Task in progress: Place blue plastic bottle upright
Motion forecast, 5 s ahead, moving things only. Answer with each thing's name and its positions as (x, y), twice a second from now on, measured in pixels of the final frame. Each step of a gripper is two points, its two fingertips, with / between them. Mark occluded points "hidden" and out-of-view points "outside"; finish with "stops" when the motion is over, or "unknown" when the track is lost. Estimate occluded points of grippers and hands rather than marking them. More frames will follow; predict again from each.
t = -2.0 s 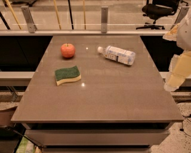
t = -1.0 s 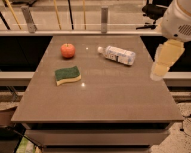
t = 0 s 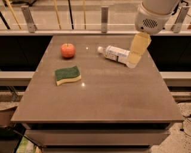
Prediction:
robot gripper: (131, 66)/(131, 55) (123, 62)/(124, 51) (119, 58)/(121, 48) (119, 55)/(121, 46) (118, 51)/(123, 46) (115, 51)/(120, 45) (111, 52)/(117, 44) (111, 55)/(116, 45) (112, 59)/(118, 48) (113, 61)/(118, 50) (114, 61)/(118, 51)

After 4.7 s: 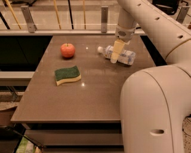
clear plastic bottle with blue label: (117, 56) (117, 55) (117, 55) (117, 54) (117, 54) (118, 52) (122, 46) (126, 40) (127, 34) (127, 30) (125, 28)
robot gripper: (113, 62)/(118, 50) (114, 61)/(118, 51) (114, 60)/(118, 52) (114, 59)/(118, 52) (114, 59)/(117, 52) (115, 57)/(118, 50) (118, 51)/(121, 45) (121, 45)/(124, 39) (121, 39)/(123, 33) (120, 35)/(122, 29) (118, 34)/(120, 28)

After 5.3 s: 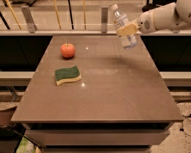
clear plastic bottle with blue label: (124, 28) (123, 26) (121, 26) (120, 27) (120, 31) (120, 35) (120, 38) stops
robot gripper: (117, 33)/(119, 27) (116, 32)/(118, 27) (114, 32)/(117, 26) (113, 32)/(116, 27) (114, 36)/(116, 31) (114, 40)/(117, 35) (115, 43)/(117, 38) stops

